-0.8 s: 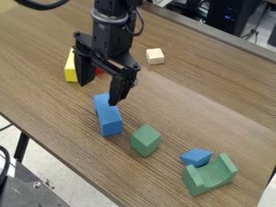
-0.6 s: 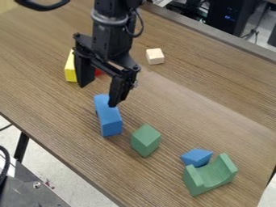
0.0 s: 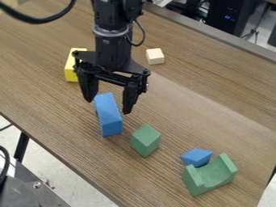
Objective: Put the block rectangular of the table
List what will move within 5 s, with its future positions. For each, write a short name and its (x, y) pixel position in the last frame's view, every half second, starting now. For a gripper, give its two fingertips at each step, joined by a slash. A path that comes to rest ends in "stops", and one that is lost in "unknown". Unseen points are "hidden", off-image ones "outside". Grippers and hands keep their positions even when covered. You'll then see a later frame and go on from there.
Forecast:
blue arch block: (108, 115) (108, 115) (108, 115) (108, 115) (103, 90) (126, 72) (162, 79) (188, 94) (197, 109) (199, 122) (193, 127)
black robot gripper: (90, 100)/(127, 112) (89, 113)/(130, 113) (93, 120)/(129, 116) (96, 123)/(123, 120) (89, 93)/(114, 99) (109, 65)/(129, 82) (147, 71)/(158, 89) (173, 86)/(180, 103) (184, 101)/(189, 118) (186, 113)/(192, 130) (180, 112)/(189, 135)

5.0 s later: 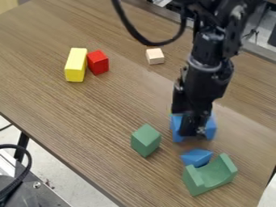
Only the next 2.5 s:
black robot gripper: (180, 112)/(189, 135) (158, 75)/(173, 104) (122, 66)/(140, 92) (120, 80)/(136, 102) (118, 80)/(135, 102) (116, 80)/(134, 102)

